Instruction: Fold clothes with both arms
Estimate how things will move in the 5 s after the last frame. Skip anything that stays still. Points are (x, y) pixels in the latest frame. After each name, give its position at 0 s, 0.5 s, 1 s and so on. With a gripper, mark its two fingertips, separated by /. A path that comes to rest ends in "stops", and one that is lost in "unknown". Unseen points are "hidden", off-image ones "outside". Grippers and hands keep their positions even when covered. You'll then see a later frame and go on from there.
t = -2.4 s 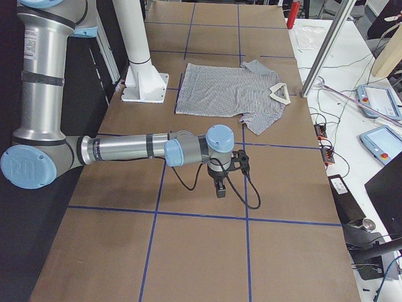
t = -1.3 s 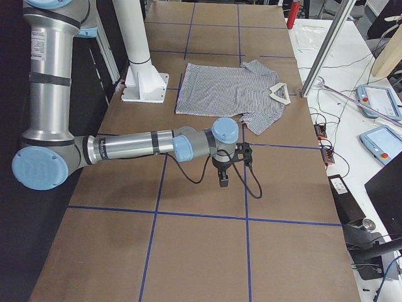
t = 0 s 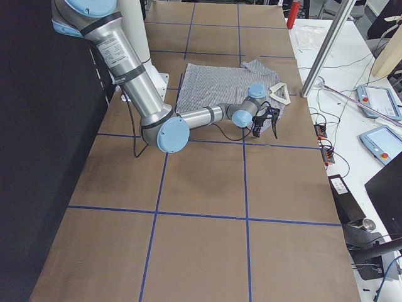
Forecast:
robot's left gripper: outside outside outside outside outside outside (239, 16)/(239, 19) (249, 43)/(251, 47) (255, 53)/(258, 57) (254, 57)/(256, 61) (255, 59)/(257, 62)
robot's right gripper: (261, 126)/(258, 137) (260, 128)/(257, 137) (259, 129)/(259, 129) (258, 106)/(258, 106) (261, 100)/(261, 101) (262, 95)/(259, 101) (259, 89)/(255, 101) (259, 94)/(254, 108) (259, 100)/(255, 114) stops

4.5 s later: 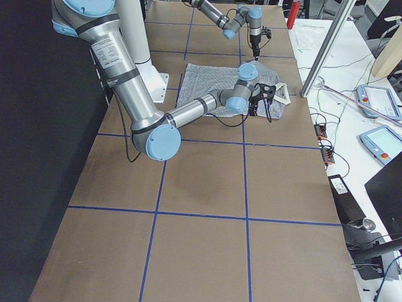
robot's left gripper: (254, 58)/(256, 61) (255, 59)/(257, 62) (255, 60)/(256, 62) (256, 62)/(256, 62) (261, 62)/(261, 62) (262, 67)/(262, 67) (262, 71)/(262, 71) (260, 72)/(261, 74) (243, 68)/(244, 71) (231, 63)/(232, 66) (228, 63)/(229, 66)
robot's right gripper: (260, 100)/(256, 115) (260, 100)/(255, 115) (260, 100)/(256, 114) (260, 100)/(256, 114) (260, 100)/(256, 114) (260, 100)/(256, 114) (260, 100)/(256, 114) (260, 99)/(256, 114) (245, 93)/(239, 107) (209, 91)/(201, 102) (192, 99)/(184, 107)

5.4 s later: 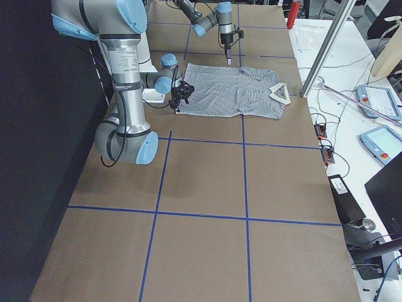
striped polo shirt: (231, 92) (231, 92) (231, 92) (231, 92) (231, 92) (231, 92) (231, 92) (229, 92) (225, 91) (221, 90) (226, 91)
robot's left gripper: (228, 63)/(229, 66) (228, 63)/(229, 66) (228, 63)/(229, 66) (228, 62)/(229, 64) (216, 59)/(218, 61) (196, 61)/(198, 65) (190, 62)/(191, 66) (189, 64)/(190, 66) (189, 65)/(189, 65) (176, 60)/(176, 60) (178, 57)/(178, 57)
robot's right gripper: (187, 104)/(179, 112) (183, 108)/(177, 114) (182, 111)/(177, 115) (179, 113)/(179, 113) (179, 109)/(178, 110) (179, 108)/(178, 109) (179, 108)/(178, 109) (179, 109)/(178, 109) (178, 108)/(178, 109) (170, 107)/(170, 107) (177, 103)/(176, 103)

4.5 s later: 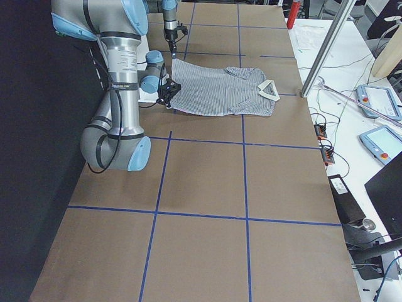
striped polo shirt: (221, 90) (226, 91) (231, 91) (236, 91) (241, 91) stops
robot's left gripper: (175, 60)/(175, 60) (179, 56)/(179, 56) (213, 57)/(213, 57) (240, 56)/(240, 56) (251, 56)/(251, 56) (254, 59)/(255, 59) (255, 60)/(255, 61) (250, 57)/(252, 59) stops
robot's right gripper: (170, 107)/(170, 107) (178, 102)/(178, 102) (211, 101)/(211, 101) (244, 106)/(244, 106) (259, 109)/(259, 109) (263, 110)/(263, 110) (265, 105)/(261, 110) (244, 102)/(236, 113) (228, 106)/(219, 115) (225, 109)/(217, 117) (222, 112)/(221, 113)

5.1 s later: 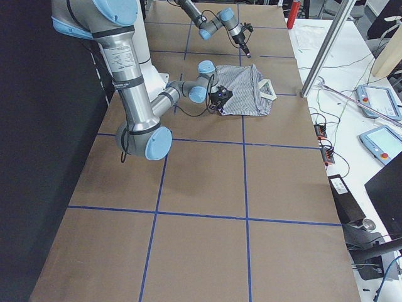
striped polo shirt: (244, 91) (227, 98) (216, 102) (209, 104) (205, 106) (205, 106) (205, 106) (205, 106) (205, 106) (205, 106) (209, 102)
robot's left gripper: (248, 56)/(250, 59) (248, 56)/(250, 58) (240, 59)/(243, 61) (214, 63)/(216, 63) (197, 71)/(200, 74) (196, 72)/(199, 75) (198, 72)/(200, 75) (198, 73)/(200, 76) (199, 75)/(200, 77) (200, 76)/(200, 76) (210, 69)/(210, 69)
robot's right gripper: (222, 111)/(222, 112) (202, 109)/(201, 110) (164, 111)/(164, 111) (175, 105)/(167, 113) (195, 103)/(184, 114) (196, 105)/(186, 116) (200, 107)/(189, 118) stops

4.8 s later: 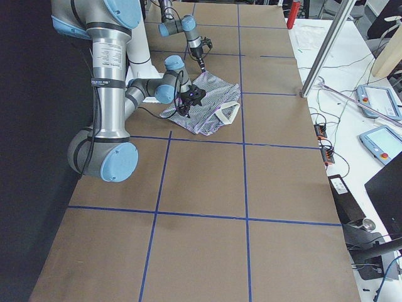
striped polo shirt: (205, 104) (214, 98) (223, 92) (231, 86) stops
robot's left gripper: (204, 73)/(204, 73) (227, 61)/(227, 61) (258, 66)/(258, 66) (258, 63)/(260, 65) (247, 55)/(248, 57) (245, 53)/(247, 56) stops
robot's right gripper: (200, 106)/(190, 117) (200, 105)/(189, 117) (200, 103)/(189, 114) (204, 92)/(194, 104) (202, 82)/(195, 93) (196, 83)/(193, 93) (195, 85)/(194, 93) (196, 87)/(195, 94) (196, 91)/(195, 99) (193, 98)/(193, 106) (201, 91)/(201, 99)

